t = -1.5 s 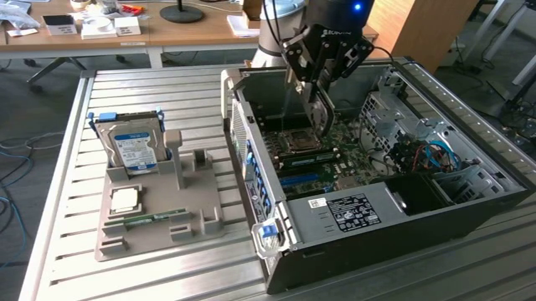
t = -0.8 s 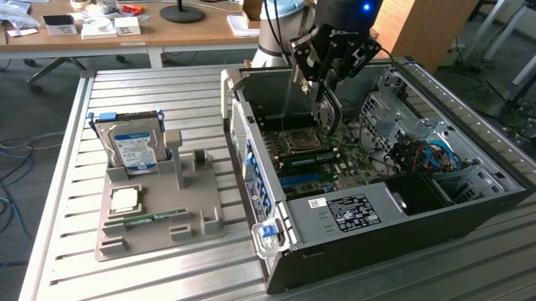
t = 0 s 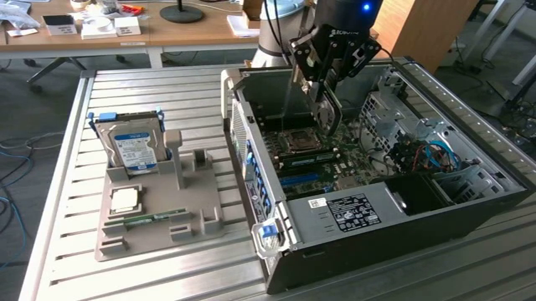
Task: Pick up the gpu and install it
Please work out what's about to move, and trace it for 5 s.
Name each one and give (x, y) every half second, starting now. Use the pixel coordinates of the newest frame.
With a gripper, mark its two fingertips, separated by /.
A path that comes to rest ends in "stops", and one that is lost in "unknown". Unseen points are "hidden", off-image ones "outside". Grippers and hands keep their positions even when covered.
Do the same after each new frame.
graphics card: (321, 102) (324, 101) (328, 101) (332, 100) (337, 99) (343, 98) (346, 98) (348, 98) (350, 97) stops
gripper: (326, 94)/(316, 95) (326, 94)/(316, 95) (329, 93)/(320, 94) (334, 92)/(324, 94) (341, 92)/(331, 93) (348, 91)/(338, 92) (352, 90)/(343, 91) (352, 90)/(343, 91) (353, 90)/(343, 91) (355, 90)/(346, 91) (358, 89)/(348, 90)

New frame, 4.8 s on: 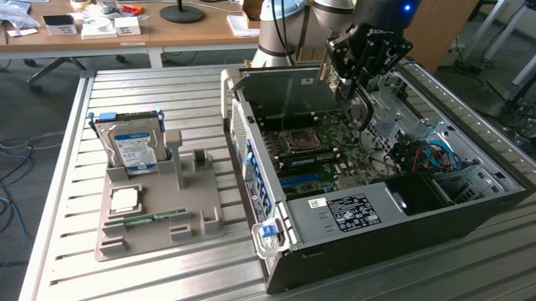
graphics card: (353, 97) (354, 97) (355, 97) (356, 96) (357, 96) (359, 96) (361, 96) (362, 96) (364, 95) stops
gripper: (357, 89)/(348, 90) (358, 89)/(348, 90) (358, 89)/(349, 90) (359, 89)/(349, 90) (361, 89)/(352, 90) (364, 88)/(355, 89) (364, 88)/(355, 89) (366, 88)/(357, 89) (369, 87)/(360, 89) (372, 87)/(363, 88) (374, 87)/(365, 88)

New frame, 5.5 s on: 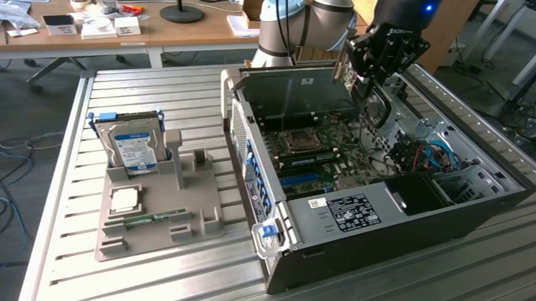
graphics card: (368, 95) (370, 95) (372, 95) (372, 94) (372, 94) (374, 94) (376, 94) (379, 94) stops
gripper: (374, 87)/(365, 88) (375, 87)/(366, 88) (378, 86)/(369, 87) (378, 86)/(369, 87) (378, 86)/(369, 87) (378, 86)/(369, 87) (382, 86)/(373, 87) (387, 85)/(378, 86) stops

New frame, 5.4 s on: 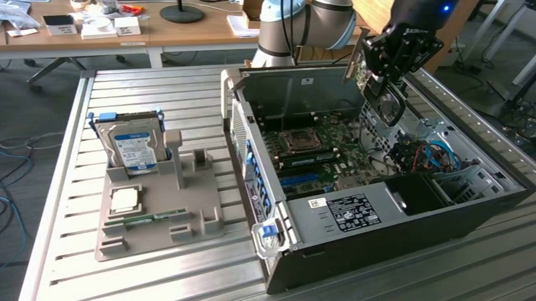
graphics card: (382, 94) (383, 93) (384, 93) (385, 93) (387, 93) (391, 92) (394, 92) (397, 92) (399, 92) stops
gripper: (388, 85)/(379, 86) (390, 85)/(381, 86) (390, 85)/(381, 86) (391, 85)/(382, 85) (394, 84)/(385, 85) (397, 84)/(388, 85) (400, 83)/(392, 84) (403, 83)/(395, 84) (406, 83)/(398, 84) (409, 82)/(401, 83) (412, 82)/(403, 83)

